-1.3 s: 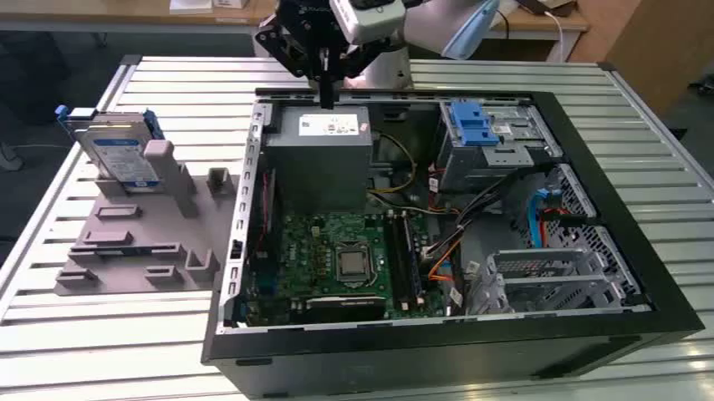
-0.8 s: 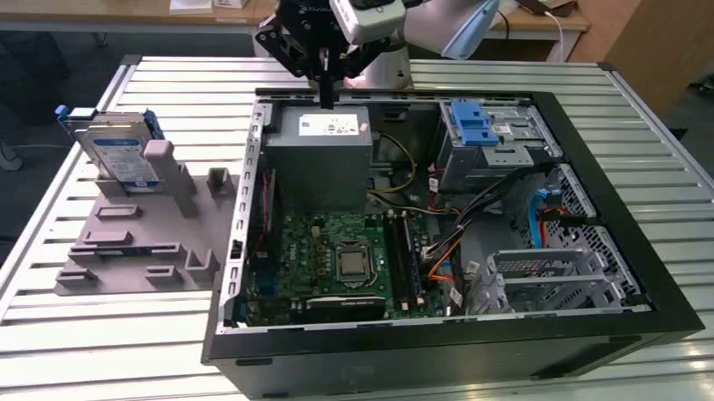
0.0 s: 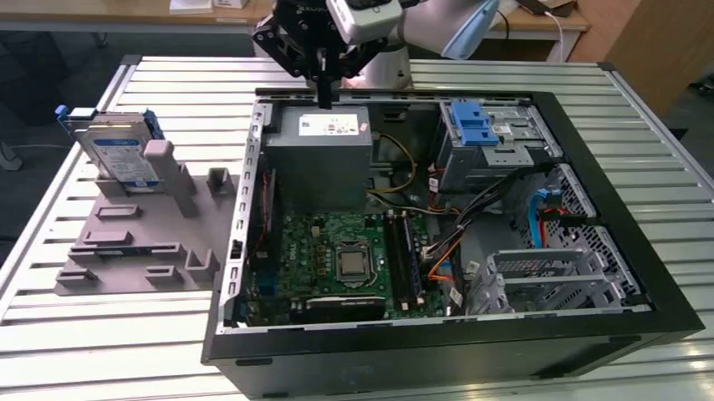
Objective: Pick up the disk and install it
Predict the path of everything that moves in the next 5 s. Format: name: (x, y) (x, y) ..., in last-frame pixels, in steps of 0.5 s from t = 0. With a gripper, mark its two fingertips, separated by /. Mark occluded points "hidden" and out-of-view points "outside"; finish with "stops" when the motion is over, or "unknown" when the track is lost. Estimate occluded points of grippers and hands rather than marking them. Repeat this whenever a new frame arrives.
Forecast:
gripper: (329, 106)/(329, 106) (328, 106)/(327, 106) (325, 106)/(324, 106) (320, 107)/(320, 107) (317, 107)/(317, 107) (317, 107)/(317, 107) (316, 107)/(315, 107) (313, 107)/(313, 107) stops

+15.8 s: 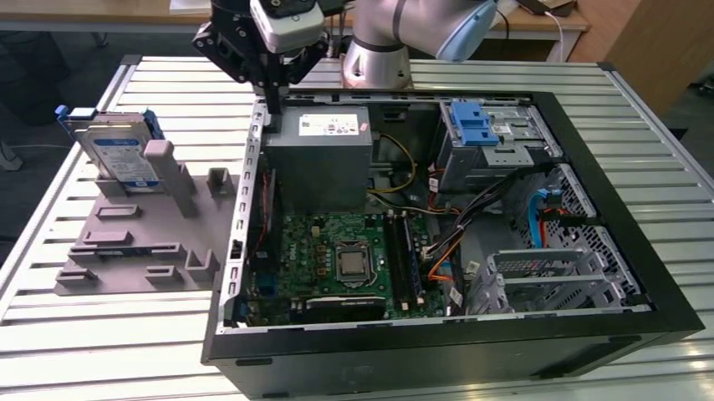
gripper: (281, 111)/(281, 111) (279, 111)/(278, 111) (277, 111)/(276, 111) (275, 111)/(275, 111) (275, 111)/(274, 111) (275, 111)/(274, 111) (274, 112)/(273, 112) (270, 114)/(269, 114) (269, 119)/(268, 119) stops

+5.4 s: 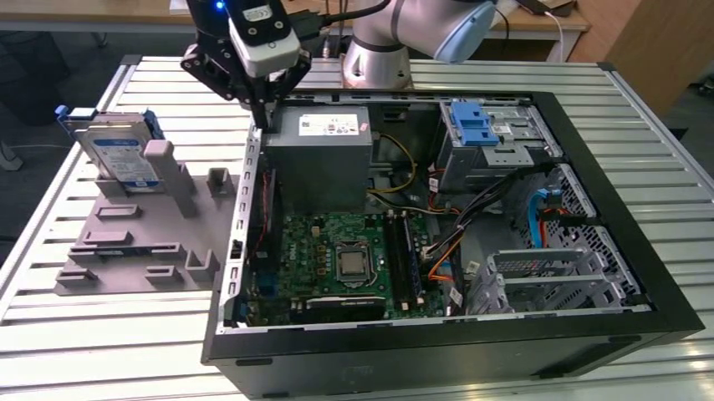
gripper: (269, 125)/(269, 125) (266, 130)/(265, 130) (264, 134)/(264, 134) (265, 137)/(265, 137) (266, 140)/(266, 140) stops

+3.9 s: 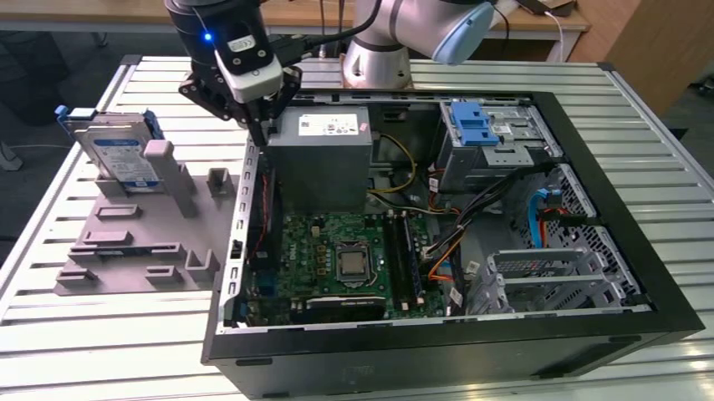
gripper: (265, 143)/(265, 143) (265, 143)/(265, 143) (264, 144)/(264, 144) (265, 142)/(264, 142) (263, 134)/(263, 134) (263, 134)/(263, 134) (263, 134)/(263, 134) (263, 134)/(263, 134) (261, 133)/(260, 133) (255, 132)/(255, 132) (252, 132)/(252, 132)

